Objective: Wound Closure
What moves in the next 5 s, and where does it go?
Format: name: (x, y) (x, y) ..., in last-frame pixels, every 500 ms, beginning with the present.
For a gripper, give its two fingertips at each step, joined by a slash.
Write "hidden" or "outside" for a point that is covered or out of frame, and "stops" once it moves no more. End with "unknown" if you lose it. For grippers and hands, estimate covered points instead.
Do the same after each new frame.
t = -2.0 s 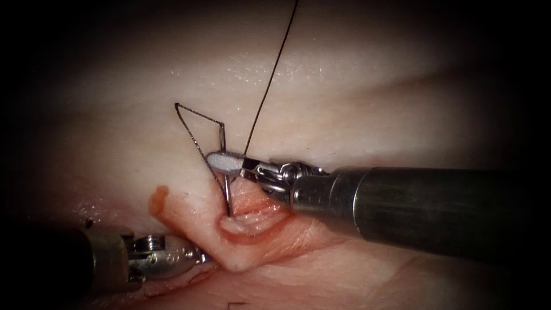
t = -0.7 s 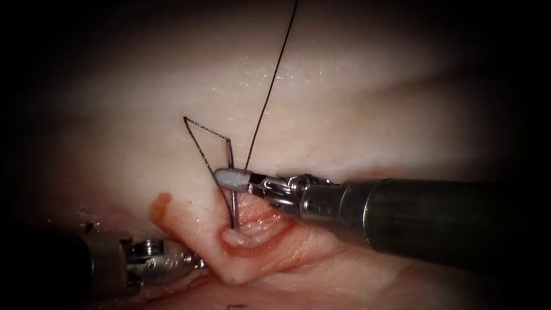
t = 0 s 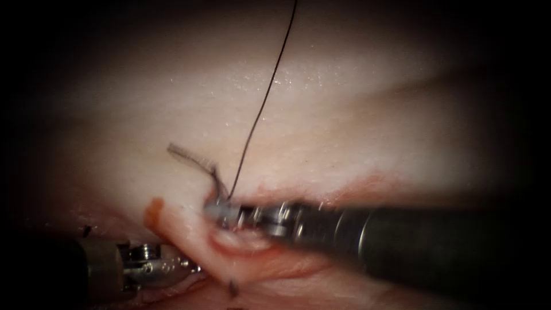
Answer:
curved suture needle: (224, 231) (214, 255) (230, 215) (235, 202) (241, 188) (244, 181) (245, 192) (239, 224) (211, 252) (165, 266) (149, 264)
black suture thread: (244, 152) (231, 140) (220, 114) (220, 108) (220, 102) (220, 99) (222, 99) (227, 109) (231, 125) stops
left gripper: (219, 269)/(217, 275) (210, 256)/(209, 262) (219, 232)/(219, 239) (230, 211)/(233, 237) (242, 191)/(248, 235) (252, 181)/(260, 220) (260, 201)/(265, 217) (257, 244)/(259, 261) (229, 272)/(229, 288) (182, 285)/(186, 294) (169, 282)/(171, 298)
right gripper: (206, 210)/(208, 207) (201, 233)/(204, 230) (208, 173)/(220, 156) (231, 155)/(242, 138) (253, 137)/(263, 121) (268, 124)/(275, 113) (274, 124)/(277, 119) (275, 144)/(280, 127) (258, 181)/(266, 144) (233, 212)/(234, 167) (229, 210)/(228, 181)

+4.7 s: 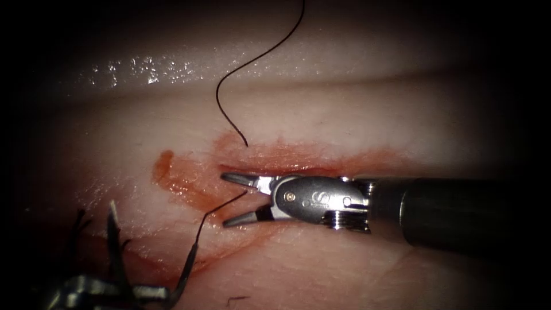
curved suture needle: (146, 271) (151, 258) (135, 227) (116, 201) hidden hidden hidden hidden (66, 98) (89, 123) (28, 79)
black suture thread: (232, 124) (237, 123) (235, 139) (227, 157) (219, 162) (211, 157) (211, 153) (212, 166) (215, 188) (208, 210) (194, 207)
left gripper: (164, 290)/(169, 297) (173, 277)/(172, 298) (161, 239)/(162, 266) (146, 208)/(150, 233) outside outside outside outside (93, 103)/(103, 118) (114, 125)/(125, 139) (54, 76)/(63, 85)
right gripper: (223, 224)/(221, 177) (233, 201)/(232, 184) (233, 212)/(233, 207) (216, 249)/(217, 231) (182, 288)/(186, 241) (217, 268)/(226, 212) (230, 231)/(240, 182) (214, 233)/(222, 200) (194, 261)/(196, 252) outside (193, 304)/(207, 248)

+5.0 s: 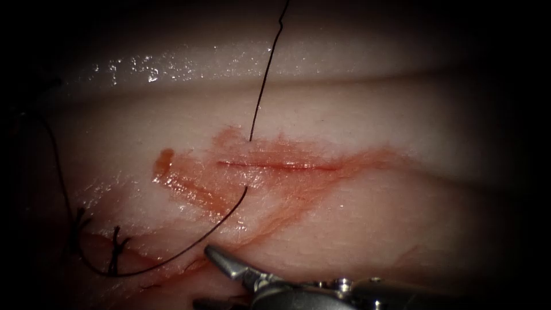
curved suture needle: (24, 76) (65, 87) (81, 94) (85, 99) (91, 104) (94, 106) (96, 107) stops
black suture thread: (193, 207) (194, 213) (204, 221) (218, 229) (231, 232) (238, 232) (243, 232) (241, 232) (235, 231) (246, 224) (290, 209)
left gripper: (50, 73)/(59, 82) (83, 84)/(93, 95) (98, 93)/(108, 105) (103, 101)/(113, 113) (109, 106)/(119, 118) (113, 108)/(122, 121) (115, 110)/(124, 123) (117, 112)/(126, 125) stops
right gripper: (193, 304)/(207, 248) (223, 237)/(232, 190) (225, 245)/(231, 217) (217, 280)/(219, 273) outside outside (252, 215)/(262, 172) (233, 209)/(244, 166) outside outside (238, 309)/(244, 279)

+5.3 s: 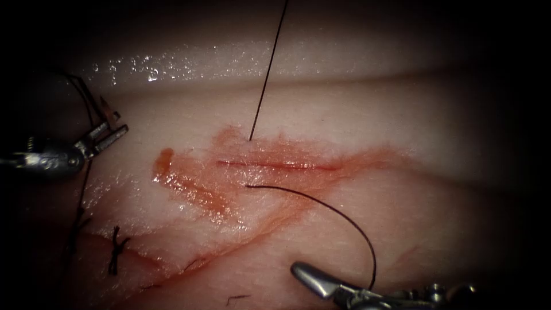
black suture thread: (301, 207) (297, 211) (297, 211) (297, 210) (296, 213) (282, 222) (239, 231) (230, 230) (215, 228) (200, 225) (197, 224)
right gripper: (284, 309)/(293, 266) (450, 309)/(468, 269) (338, 221)/(356, 173) (273, 200)/(280, 162) (245, 193)/(246, 187) (243, 224)/(243, 217) (227, 309)/(228, 302) outside outside (232, 232)/(235, 183) (235, 205)/(237, 185)

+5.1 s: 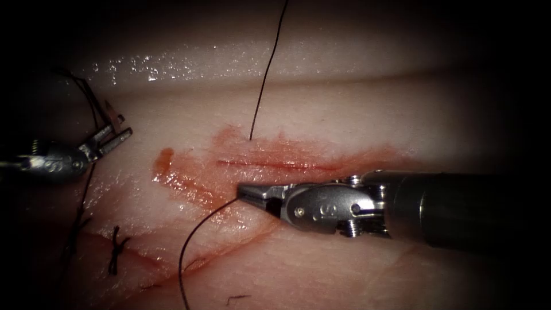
black suture thread: (198, 224) (235, 228) (237, 228) (231, 228) (226, 228) (223, 229) (238, 236) (226, 254) (234, 254) stops
right gripper: (237, 193)/(238, 186) (224, 270)/(225, 263) outside (234, 306)/(232, 252) (235, 252)/(234, 221) (235, 198)/(235, 191) (226, 249)/(226, 241) outside (230, 304)/(230, 259) (283, 226)/(287, 175) (259, 162)/(275, 125)

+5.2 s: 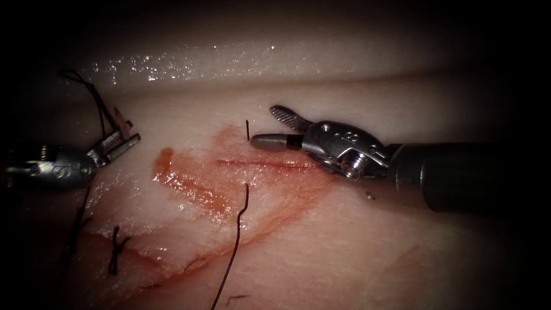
curved suture needle: (112, 117) (112, 117) (112, 117) (112, 117) (113, 118) (115, 117) (119, 110) (138, 91) (169, 73) (189, 71) (189, 71)
left gripper: (131, 122)/(139, 137) (131, 122)/(139, 137) (131, 122)/(139, 137) (131, 122)/(140, 137) (132, 122)/(140, 137) (134, 121)/(142, 136) (138, 115)/(146, 129) (156, 94)/(164, 108) (182, 62)/(197, 90) (187, 40)/(219, 99) (177, 92)/(213, 155)
right gripper: (251, 141)/(271, 108) (246, 135)/(260, 112) (240, 129)/(248, 115) (235, 116)/(238, 110) (236, 90)/(239, 84) (235, 75)/(239, 69) (234, 66)/(238, 59) (241, 53)/(255, 37) (278, 44)/(299, 21) (329, 59)/(333, 52) (318, 77)/(321, 70)

